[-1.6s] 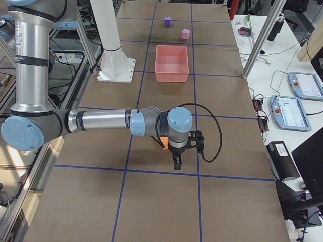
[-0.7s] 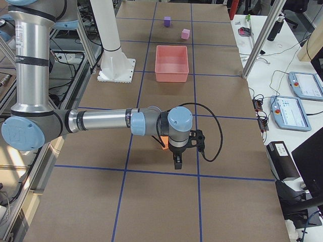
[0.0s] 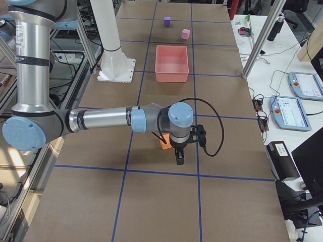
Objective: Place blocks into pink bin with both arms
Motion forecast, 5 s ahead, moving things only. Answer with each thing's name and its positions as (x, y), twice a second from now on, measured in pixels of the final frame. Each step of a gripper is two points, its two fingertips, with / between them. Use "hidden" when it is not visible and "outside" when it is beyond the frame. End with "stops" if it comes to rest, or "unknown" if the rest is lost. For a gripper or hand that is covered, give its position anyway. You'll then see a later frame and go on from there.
pink block: (186, 34) (186, 34) (186, 34) (186, 34) (186, 34) (186, 34) (186, 34) (186, 34) (186, 34) (185, 32) (186, 28)
robot's left gripper: outside outside (186, 4)/(184, 8) (185, 15)/(183, 20) (187, 21)/(185, 26) (189, 25)/(186, 30) (188, 28)/(185, 33) (187, 29)/(185, 34) (186, 32)/(184, 37) (185, 34)/(183, 37) (186, 27)/(185, 30)
robot's right gripper: (177, 143)/(179, 161) (177, 143)/(179, 161) (177, 145)/(179, 162) (176, 146)/(178, 164) (176, 147)/(178, 164) (176, 147)/(178, 165) (176, 147)/(178, 165) (176, 148)/(178, 165) (176, 148)/(178, 165) (176, 148)/(178, 165) (185, 140)/(187, 157)

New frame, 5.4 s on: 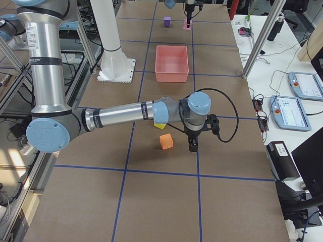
pink block: (188, 25) (185, 31) (182, 37) (180, 41) (177, 45) (175, 49) (173, 61) (171, 70) stops
orange block: (166, 142) (166, 142) (166, 142) (166, 142) (166, 142) (167, 142) (169, 140) (173, 131) (178, 107) (175, 83) (173, 59)
robot's left gripper: (188, 24)/(188, 28) (186, 30)/(188, 34) (180, 39)/(182, 43) (179, 41)/(181, 44) (177, 43)/(179, 47) (175, 46)/(176, 51) (173, 47)/(175, 53) (175, 42)/(177, 47) (179, 27)/(178, 33) (179, 14)/(177, 19) (173, 8)/(171, 13)
robot's right gripper: (189, 127)/(192, 142) (181, 123)/(185, 137) (171, 129)/(176, 142) (166, 132)/(171, 144) (164, 136)/(168, 149) (164, 138)/(167, 148) (166, 136)/(168, 144) (171, 127)/(174, 136) (181, 98)/(183, 107) (180, 67)/(181, 74) (172, 54)/(172, 60)

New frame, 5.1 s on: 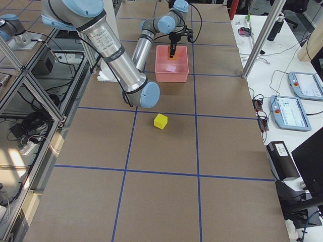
orange block: (172, 54) (171, 54) (170, 54) (170, 54) (170, 54) (169, 54) (168, 54) (169, 53) (165, 58) (162, 64) (162, 64)
robot's left gripper: (172, 8)/(170, 13) (171, 10)/(170, 15) (172, 12)/(172, 17) (172, 15)/(171, 19) (170, 17)/(170, 21) (169, 17)/(169, 22) (168, 17)/(167, 22) (167, 18)/(166, 22) (167, 19)/(167, 22) (169, 13)/(169, 16) (177, 11)/(178, 13)
robot's right gripper: (172, 52)/(171, 58) (170, 51)/(170, 57) (169, 52)/(169, 58) (169, 52)/(168, 58) (169, 51)/(169, 57) (168, 51)/(168, 57) (167, 52)/(166, 58) (168, 50)/(167, 56) (168, 45)/(167, 55) (171, 45)/(170, 55) (178, 56)/(177, 65)

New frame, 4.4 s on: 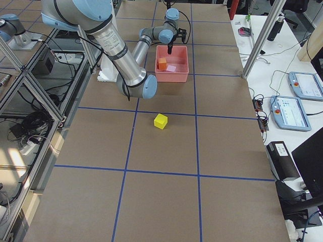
purple block: (168, 18) (172, 23) (176, 28) (175, 33) (173, 38) (171, 43) (170, 52) (169, 58) stops
robot's left gripper: (168, 15)/(168, 17) (176, 10)/(177, 13) (176, 24)/(178, 26) (173, 33)/(176, 36) (171, 38)/(173, 41) (170, 40)/(172, 43) (170, 42)/(172, 46) stops
robot's right gripper: (170, 45)/(170, 54) (177, 54)/(176, 62) (181, 73)/(182, 82) (178, 95)/(179, 105) (174, 101)/(180, 111) (170, 102)/(180, 110) (167, 105)/(177, 113) (166, 106)/(176, 115) (163, 109)/(172, 117) (158, 113)/(168, 122) (156, 116)/(165, 125)

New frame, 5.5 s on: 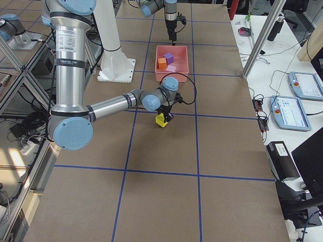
yellow block: (162, 120) (170, 97) (176, 75) (172, 58) (167, 61) (163, 65) (163, 68) stops
robot's left gripper: (170, 42)/(173, 47) (172, 32)/(174, 38) (177, 24)/(176, 30) (178, 21)/(177, 27) (179, 21)/(177, 27) (179, 21)/(178, 27) (181, 21)/(180, 27) (186, 9)/(184, 16) (187, 1)/(185, 7) outside/(183, 5) outside/(181, 0)
robot's right gripper: (159, 117)/(164, 122) (167, 104)/(172, 110) (174, 68)/(176, 75) (169, 50)/(168, 57) (166, 51)/(166, 57) (168, 50)/(167, 59) (173, 61)/(173, 70) (178, 82)/(180, 92) (178, 121)/(183, 136) (178, 141)/(182, 158) (181, 146)/(184, 163)

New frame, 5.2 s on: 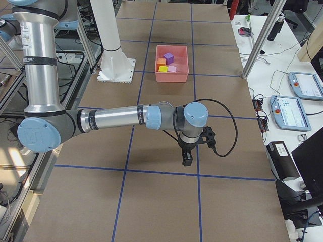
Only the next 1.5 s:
robot's right gripper: (182, 146)/(185, 163) (181, 149)/(183, 167) (177, 155)/(180, 173) (179, 154)/(182, 173)

